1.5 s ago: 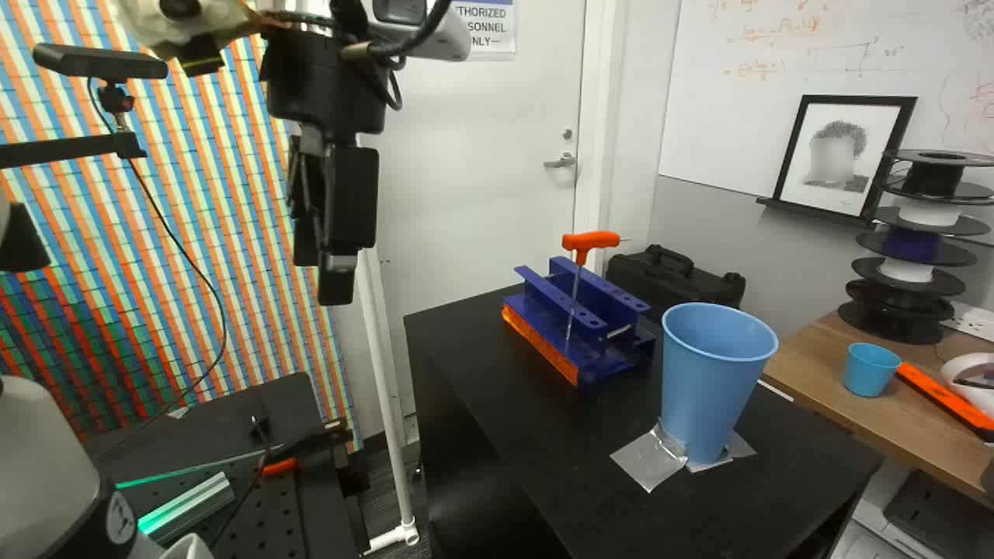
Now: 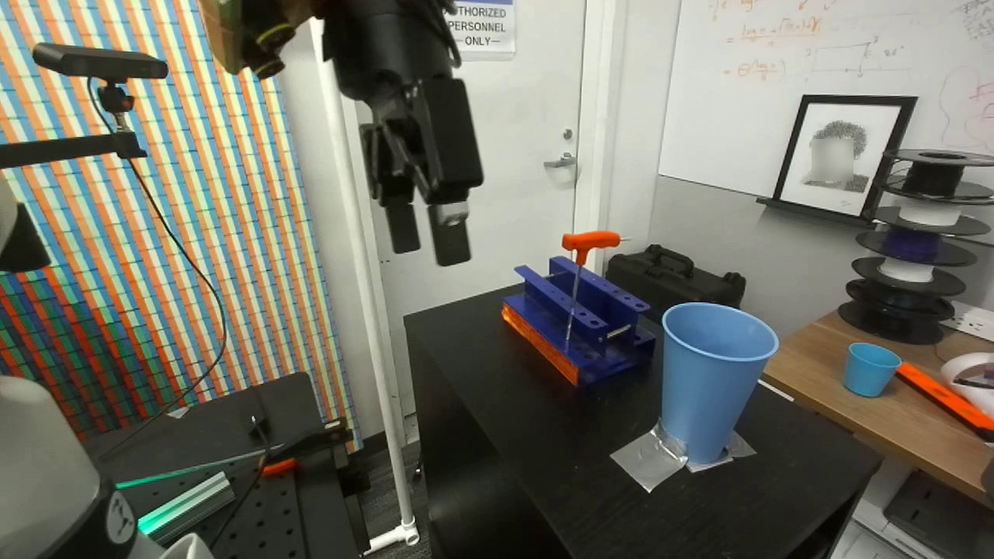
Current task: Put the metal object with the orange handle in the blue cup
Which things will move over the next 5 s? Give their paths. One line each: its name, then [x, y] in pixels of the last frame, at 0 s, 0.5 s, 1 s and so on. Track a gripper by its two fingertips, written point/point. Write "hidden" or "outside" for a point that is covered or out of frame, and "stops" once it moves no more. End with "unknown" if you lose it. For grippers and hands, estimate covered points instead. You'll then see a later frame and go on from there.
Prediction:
orange-handled hex key: [582, 270] [582, 270] [582, 270] [582, 270] [582, 270] [582, 270] [582, 270] [593, 264] [604, 256] [616, 240] [631, 190]
blue and orange tool rack: [576, 321] [576, 321] [576, 321] [576, 321] [576, 321] [576, 321] [576, 321] [583, 324] [591, 327] [599, 329] [603, 327]
gripper: [457, 261]/[411, 253] [629, 223]/[573, 213] [680, 179]/[631, 167] [640, 191]/[603, 175] [607, 218]/[576, 200] [602, 236]/[572, 217] [596, 259]/[572, 240] [589, 267]/[582, 260] [596, 269]/[590, 263] [616, 230]/[609, 226] [633, 176]/[625, 172]

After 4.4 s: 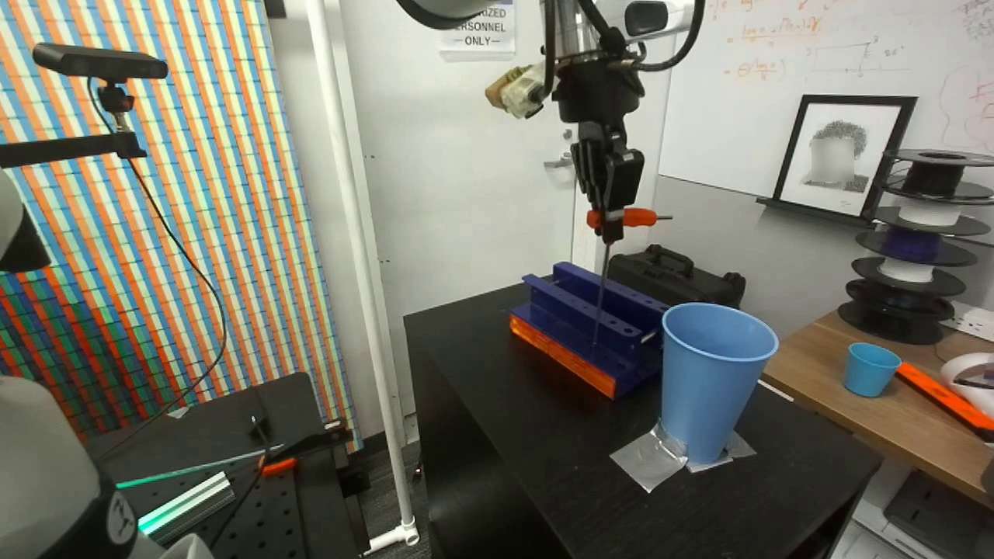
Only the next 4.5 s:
orange-handled hex key: [613, 250] [628, 200] [643, 150] [685, 139] [729, 156] [729, 190] [707, 261] [685, 332] [678, 341] [682, 349]
gripper: [612, 241]/[605, 236] [630, 186]/[623, 183] [642, 137]/[633, 135] [687, 124]/[676, 123] [732, 138]/[719, 137] [728, 180]/[715, 177] [703, 254]/[693, 248] [707, 316]/[682, 293] [768, 279]/[711, 244] [783, 163]/[709, 153]

